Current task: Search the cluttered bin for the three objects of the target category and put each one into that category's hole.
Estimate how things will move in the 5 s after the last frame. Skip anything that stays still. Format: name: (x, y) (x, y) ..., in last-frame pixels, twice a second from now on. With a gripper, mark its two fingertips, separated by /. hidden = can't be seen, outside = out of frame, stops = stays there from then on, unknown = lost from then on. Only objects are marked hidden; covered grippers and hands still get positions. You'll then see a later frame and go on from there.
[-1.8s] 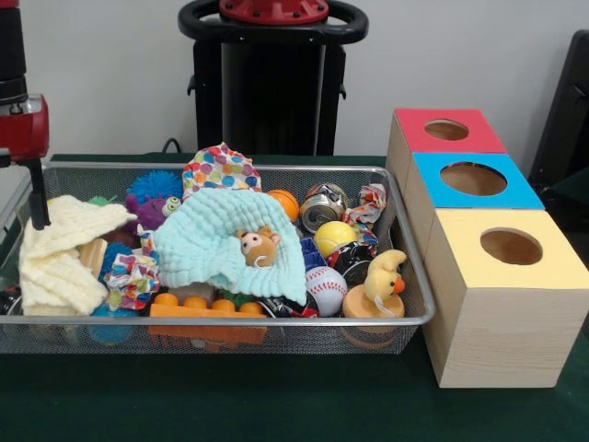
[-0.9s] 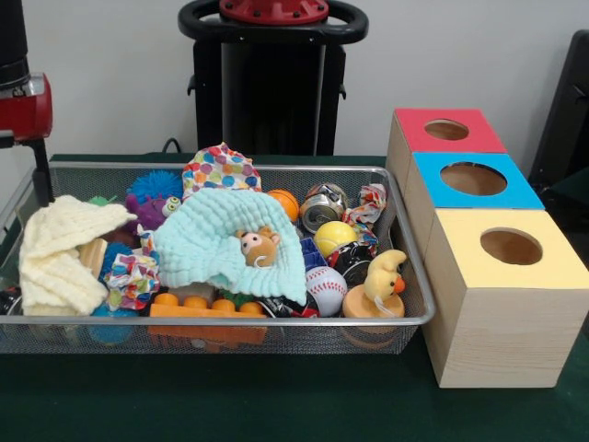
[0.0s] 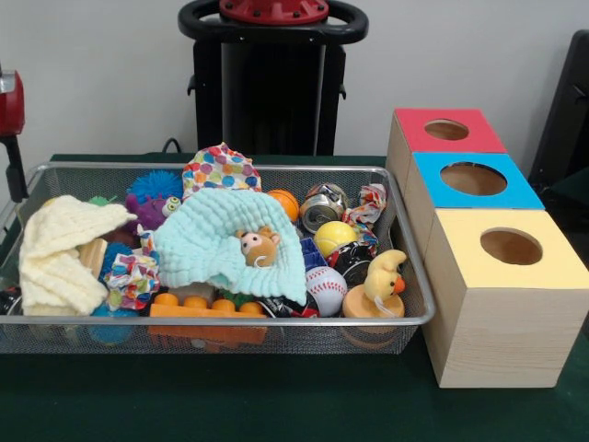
gripper: (6, 202)/outside (8, 202)/outside (23, 206)/outside (44, 208)/outside (50, 213)/(7, 221) (47, 217)/(5, 225) (53, 229)/(13, 237) (61, 240)/(22, 249) (67, 248)/(30, 256) (71, 253)/(36, 261) (57, 259)/(51, 260)

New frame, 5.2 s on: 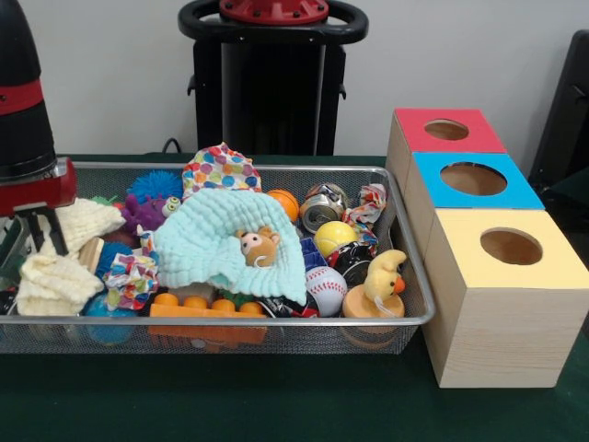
pale yellow cloth: (63, 256) (64, 256) (64, 255) (70, 256) (74, 257) (77, 256) (79, 255) (80, 250) (84, 244) (94, 237) (108, 232)
wooden block: (86, 261) (86, 260) (88, 260) (95, 262) (100, 262) (105, 264) (108, 264) (108, 264) hidden hidden (88, 267)
gripper: (54, 259)/(54, 259) (54, 259)/(54, 259) (55, 253)/(55, 253) (69, 252)/(69, 252) (81, 254)/(81, 254) (92, 253)/(92, 253) (101, 252)/(101, 252) (114, 245)/(114, 245) (125, 243)/(125, 243) (144, 243)/(144, 243) (162, 245)/(162, 245)

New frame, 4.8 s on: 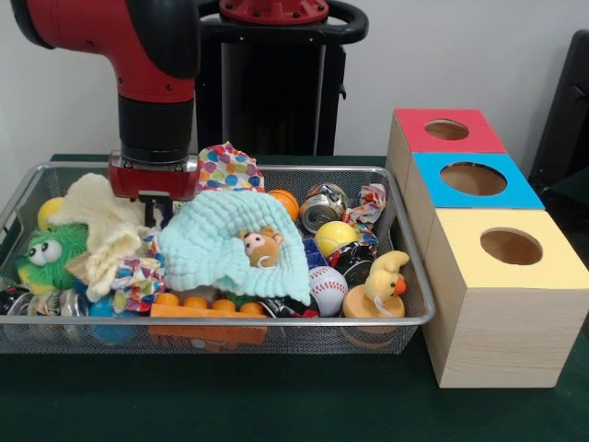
pale yellow cloth: (105, 233) (114, 231) (122, 229) (130, 230) (139, 232) (150, 231) (159, 229) (173, 225) (180, 225) (183, 226) (186, 226)
light blue cloth: (236, 244) (238, 245) (240, 245) (242, 247) (245, 249) (249, 252) (252, 255) (260, 259) (263, 259) stops
small brown plush animal: (262, 247) (263, 247) (263, 248) (264, 248) (267, 248) (270, 249) (275, 250) (293, 251) (297, 253) (300, 253) (302, 253)
wooden block: (88, 267) (87, 268) (87, 267) (90, 265) (94, 263) (98, 262) (99, 262) (93, 266) stops
crumpled polka-dot paper: (141, 279) (143, 278) (145, 278) (148, 278) (149, 278) (151, 278) (152, 276) (157, 274) stops
gripper: (156, 245)/(156, 245) (171, 243)/(171, 243) (180, 244)/(180, 244) (192, 249)/(192, 249) (200, 252)/(200, 252) (214, 256)/(214, 256) (224, 260)/(224, 260) (246, 265)/(246, 265) (254, 267)/(254, 267) stops

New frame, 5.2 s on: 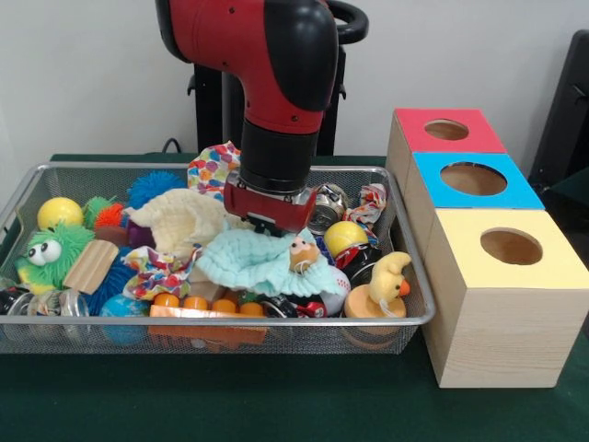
pale yellow cloth: (187, 227) (192, 228) (199, 229) (206, 232) (206, 233) stops
light blue cloth: (268, 261) (272, 264) (276, 267) (280, 268) (275, 272) (274, 272) (274, 272) (276, 275) (277, 276) (275, 274) (273, 269)
gripper: (259, 267)/(259, 267) (260, 266)/(260, 266) (266, 266)/(266, 266) (274, 265)/(274, 265) (271, 264)/(271, 264) (269, 264)/(269, 264) (268, 264)/(268, 264) (281, 270)/(252, 258) (279, 270)/(249, 258) (273, 268)/(243, 256) (266, 243)/(236, 231)

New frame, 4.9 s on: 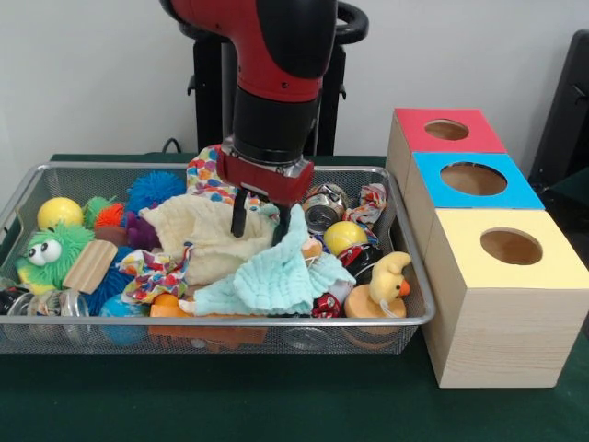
gripper: (268, 246)/(238, 235) (232, 226)/(201, 215) (173, 213)/(144, 200) (151, 210)/(122, 197) (159, 216)/(129, 204) (159, 220)/(129, 208) (141, 225)/(110, 214) (140, 229)/(108, 219) (133, 229)/(101, 219) (115, 234)/(82, 224) (106, 239)/(72, 228)

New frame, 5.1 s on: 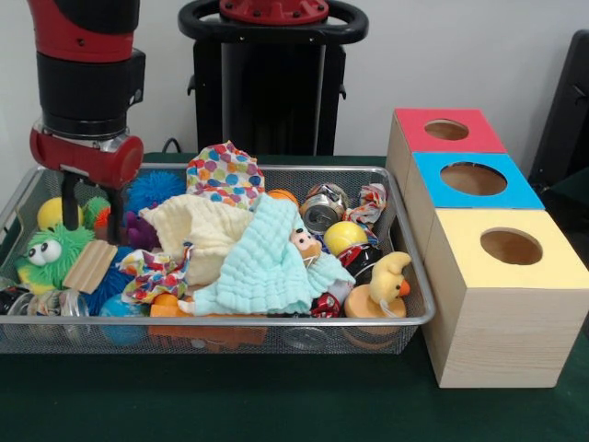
gripper: (104, 239)/(71, 229) (93, 239)/(59, 229) (96, 241)/(62, 232) (107, 246)/(72, 238) (104, 253)/(70, 245) (97, 257)/(62, 249) (87, 258)/(53, 250) (81, 264)/(46, 255) (72, 270)/(37, 262) (71, 276)/(35, 269) (71, 279)/(35, 272)

